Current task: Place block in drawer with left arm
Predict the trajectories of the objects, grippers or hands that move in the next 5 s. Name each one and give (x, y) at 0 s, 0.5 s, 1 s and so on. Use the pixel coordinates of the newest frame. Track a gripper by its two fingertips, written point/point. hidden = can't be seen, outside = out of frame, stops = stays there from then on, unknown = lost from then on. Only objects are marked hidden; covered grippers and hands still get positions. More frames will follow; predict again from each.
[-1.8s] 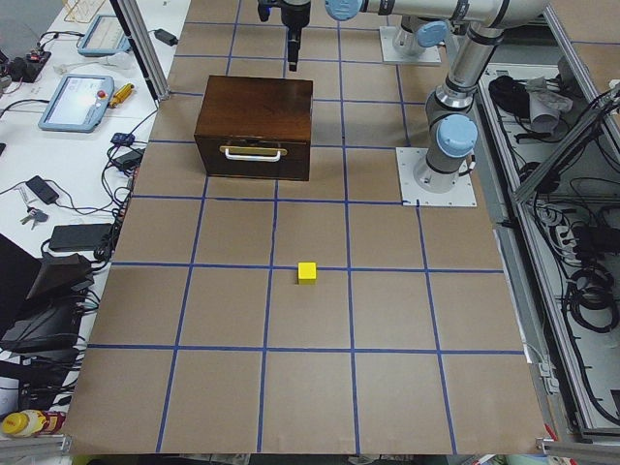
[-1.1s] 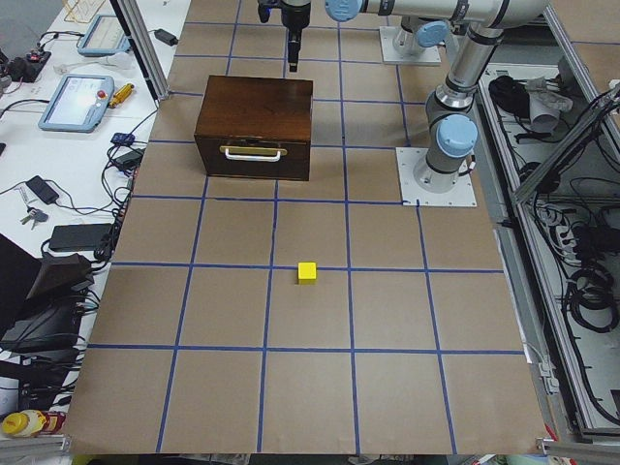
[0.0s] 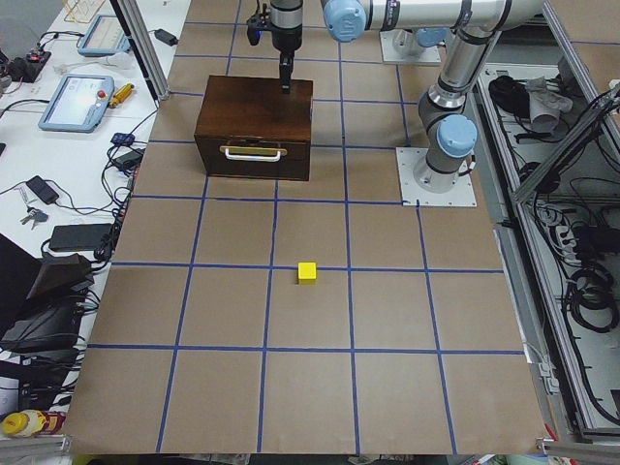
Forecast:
robot's left gripper: (287, 91)/(289, 72) (276, 139)/(280, 117) (264, 172)/(270, 147) (261, 177)/(266, 151) (258, 179)/(262, 152) (258, 183)/(262, 157) (257, 187)/(261, 161) (258, 195)/(261, 169) (259, 202)/(261, 175) (260, 211)/(262, 184) (263, 218)/(264, 190)

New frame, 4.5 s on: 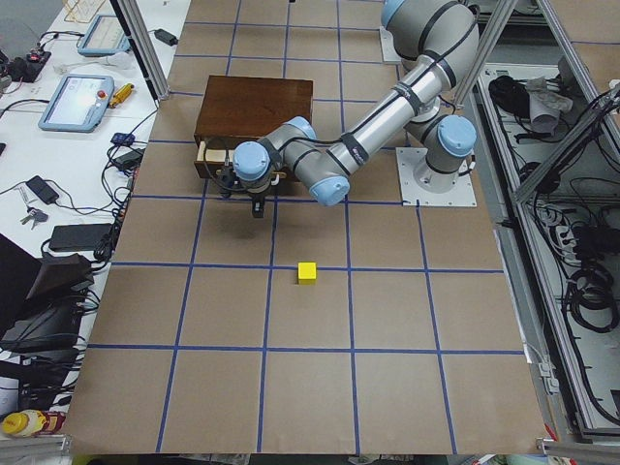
robot's left gripper: (261, 212)/(262, 185) (263, 219)/(264, 191) (265, 226)/(267, 198) (265, 225)/(267, 197) (264, 219)/(266, 190) (276, 212)/(278, 184) (281, 168)/(282, 141) (280, 113)/(279, 90) (284, 86)/(283, 66) (285, 84)/(283, 65) (283, 90)/(283, 71)

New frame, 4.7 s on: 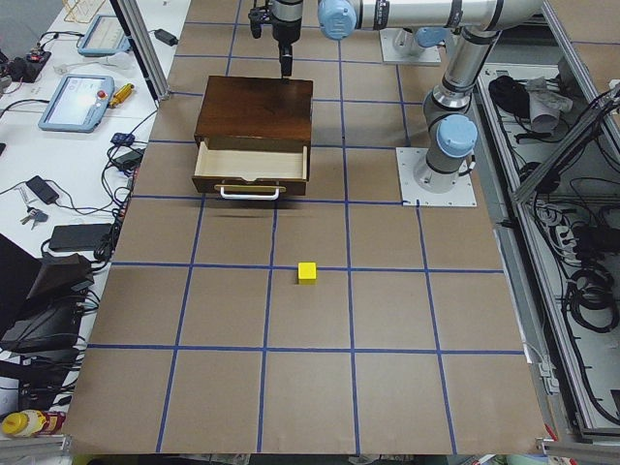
robot's left gripper: (285, 84)/(283, 65) (282, 100)/(284, 81) (289, 140)/(289, 118) (298, 188)/(304, 163) (302, 219)/(322, 195) (310, 241)/(335, 220) (307, 261)/(332, 242) (303, 264)/(327, 247) (301, 261)/(329, 252) (302, 262)/(331, 259) (302, 268)/(331, 265)

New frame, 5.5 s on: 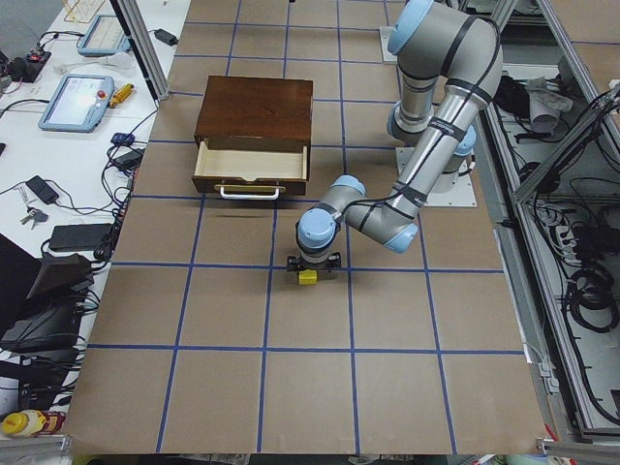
yellow block: (307, 273) (307, 273) (308, 273) (308, 273) (308, 273) (308, 273) (306, 270) (304, 266) (300, 257) (287, 224) (270, 183)
robot's left gripper: (299, 272)/(328, 270) (298, 275)/(326, 273) (295, 275)/(324, 273) (294, 275)/(322, 274) (298, 275)/(317, 274) (299, 276)/(316, 275) (299, 275)/(316, 275) (296, 270)/(313, 269) (287, 252)/(306, 252) (269, 207)/(288, 210) (253, 163)/(272, 167)

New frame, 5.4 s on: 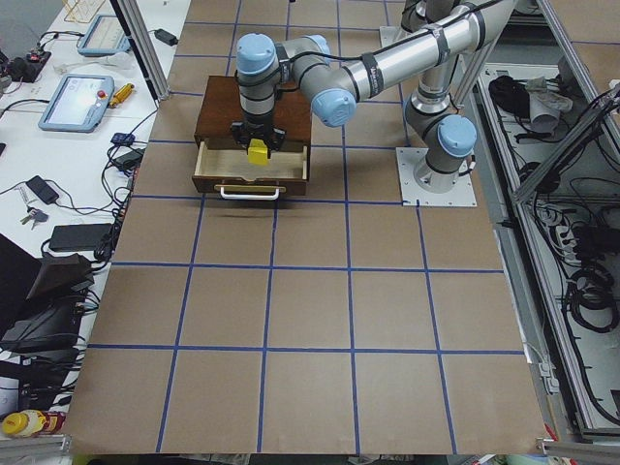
yellow block: (258, 152) (259, 165) stops
robot's left gripper: (251, 154)/(269, 157) (254, 166)/(270, 168) (253, 166)/(270, 168) (246, 160)/(275, 162) (251, 137)/(282, 139) (264, 97)/(294, 94) (274, 83)/(295, 71) (284, 74)/(295, 58) (287, 73)/(295, 56) (293, 70)/(300, 52) (297, 71)/(302, 52)

